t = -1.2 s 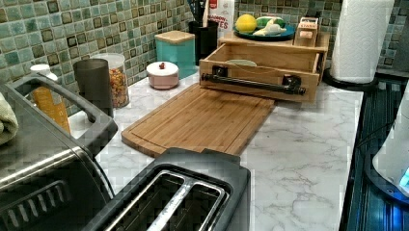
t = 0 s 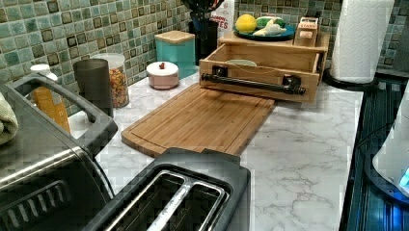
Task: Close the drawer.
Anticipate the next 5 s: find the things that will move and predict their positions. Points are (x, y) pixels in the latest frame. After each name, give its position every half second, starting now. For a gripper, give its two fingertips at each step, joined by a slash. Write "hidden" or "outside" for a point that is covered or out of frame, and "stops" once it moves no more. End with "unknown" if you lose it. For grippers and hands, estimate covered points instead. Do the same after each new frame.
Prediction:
wooden drawer with black handle: (263, 70) (263, 70) (263, 70) (263, 70) (263, 70) (263, 70) (263, 70) (268, 62) (272, 57) stops
black robot gripper: (197, 30)/(200, 29) (198, 49)/(201, 47) (200, 68)/(203, 66) (207, 87)/(211, 86) (220, 105)/(224, 104) (231, 106)/(235, 105) (238, 96)/(242, 95) (247, 87)/(251, 86) (256, 77)/(259, 76) (259, 73)/(262, 72) (260, 70)/(264, 69)

